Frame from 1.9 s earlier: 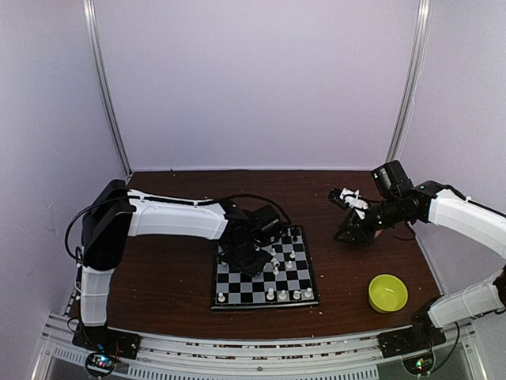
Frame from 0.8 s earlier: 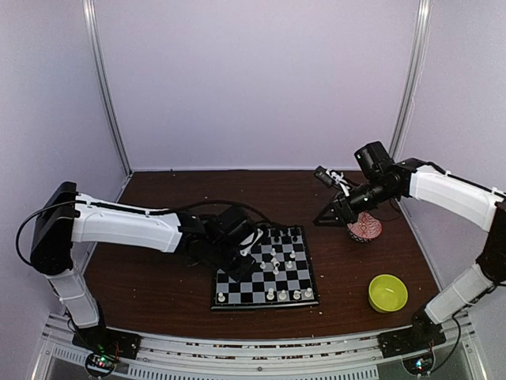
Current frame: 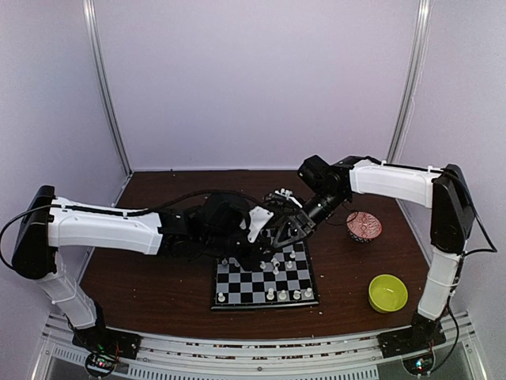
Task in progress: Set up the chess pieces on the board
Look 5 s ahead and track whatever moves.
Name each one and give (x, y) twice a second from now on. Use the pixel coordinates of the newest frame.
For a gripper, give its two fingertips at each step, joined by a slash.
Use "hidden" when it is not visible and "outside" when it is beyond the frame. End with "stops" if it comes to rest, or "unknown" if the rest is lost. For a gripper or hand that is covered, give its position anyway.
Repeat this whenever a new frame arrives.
white chess bishop: hidden hidden hidden hidden (274, 250) (264, 271) (255, 294) (256, 294) hidden hidden (256, 296)
left gripper: (267, 256)/(271, 252) (266, 256)/(270, 252) (265, 258)/(272, 252) (237, 227)/(243, 221) (198, 182)/(203, 176) (181, 169)/(184, 163) (174, 168)/(177, 163) (174, 167)/(177, 163) (175, 168)/(178, 163) (189, 185)/(194, 181) (216, 221)/(226, 216)
right gripper: (273, 244)/(277, 248) (269, 243)/(273, 247) (270, 244)/(273, 247) (272, 245)/(275, 248) (273, 246)/(277, 250) (263, 268)/(267, 271) (253, 290)/(258, 293) (254, 291)/(259, 295) (254, 293)/(260, 297) (270, 282)/(277, 286) (303, 257)/(310, 261)

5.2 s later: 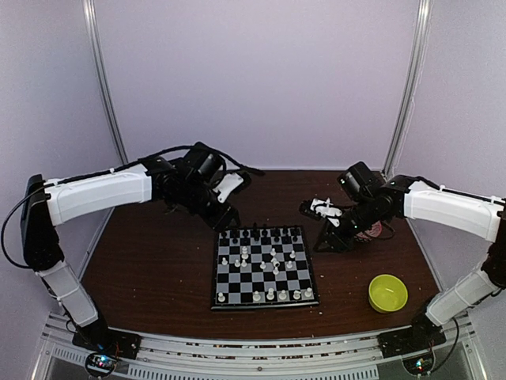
white chess queen: (244, 253) (244, 253) (244, 253) (245, 252) (247, 251) (247, 248) (222, 243) (194, 252) (193, 249) stops
left gripper: (225, 233)/(237, 228) (237, 245)/(249, 241) (239, 251)/(250, 248) (241, 251)/(248, 249) (243, 250)/(250, 248) (243, 247)/(249, 245) (218, 242)/(225, 239) (190, 251)/(196, 249) (189, 248)/(195, 246) stops
right gripper: (314, 249)/(321, 252) (317, 237)/(324, 241) (318, 237)/(324, 241) (318, 238)/(324, 242) (317, 239)/(323, 242) (312, 243)/(318, 247) (281, 267)/(288, 271) (259, 296)/(266, 300) (255, 294)/(262, 297) (252, 294)/(257, 296) (248, 294)/(253, 297)

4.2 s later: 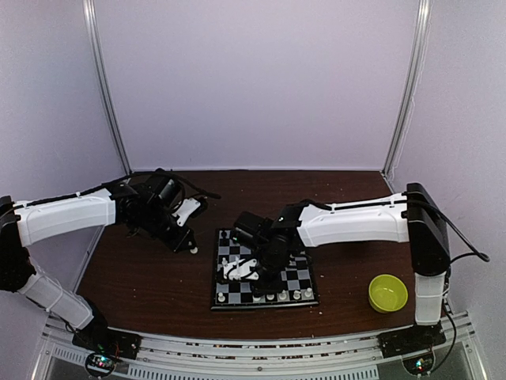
white chess bishop: (256, 296) (252, 296) (249, 296) stops
white chess queen: (193, 248) (193, 248) (193, 247) (193, 247) (197, 249) (241, 251) (248, 265) (253, 280) (257, 293) stops
left gripper: (189, 247)/(195, 245) (189, 247)/(195, 244) (189, 246)/(195, 244) (189, 246)/(195, 244) (193, 248)/(199, 245) (237, 250)/(243, 247) (244, 264)/(251, 261) (249, 279)/(256, 276) (254, 292)/(261, 290) (254, 290)/(264, 288) (256, 283)/(268, 280)
right gripper: (254, 294)/(259, 296) (250, 294)/(255, 296) (246, 294)/(251, 297) (242, 294)/(249, 297) (255, 290)/(263, 294) (329, 252)/(336, 256) (334, 246)/(342, 249) (336, 240)/(344, 244) (338, 236)/(346, 240) stops

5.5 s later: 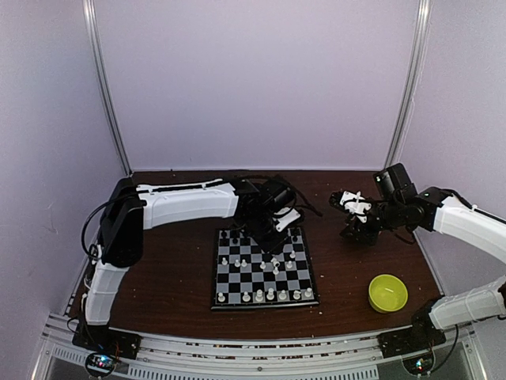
white chess pawn: hidden hidden hidden hidden hidden (271, 250) (244, 251) (220, 285) (225, 287) stops
left gripper: (270, 254)/(280, 251) (268, 253)/(278, 250) (268, 256)/(277, 253) (269, 256)/(275, 253) (270, 254)/(275, 252) (268, 251)/(274, 249) (241, 251)/(247, 249) (217, 285)/(222, 283) (221, 287)/(227, 284) (220, 287)/(229, 285) (220, 274)/(229, 272)

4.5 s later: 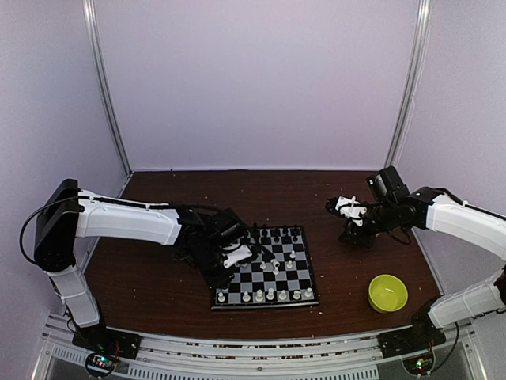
white chess pawn: hidden hidden (225, 261) hidden hidden hidden (234, 285) stops
left gripper: (220, 287)/(229, 285) (220, 274)/(229, 272) (220, 263)/(229, 260) (221, 265)/(227, 263) (216, 263)/(222, 261) (227, 285)/(232, 283) (230, 287)/(236, 284) (230, 285)/(238, 282) (232, 271)/(241, 268) (232, 267)/(240, 264) (234, 266)/(239, 264)

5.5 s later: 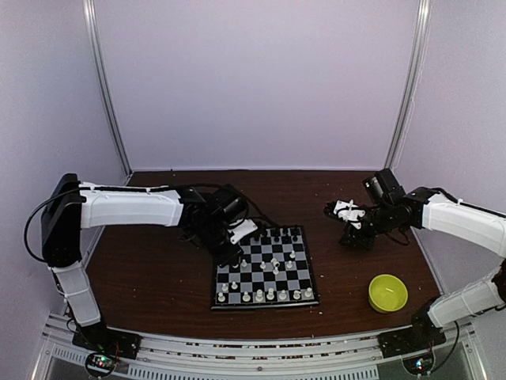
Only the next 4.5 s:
white chess pawn: (235, 264) (243, 284) stops
white chess pawn: (244, 263) hidden hidden hidden (244, 263) (244, 263) (244, 263) (253, 269) (259, 278) (257, 284)
left gripper: (232, 264)/(237, 262) (240, 284)/(245, 282) (242, 287)/(247, 284) (241, 277)/(250, 274) (239, 267)/(249, 264) (239, 264)/(248, 261) (241, 264)/(247, 262) (250, 270)/(256, 267) (256, 278)/(262, 276) (254, 284)/(260, 282)

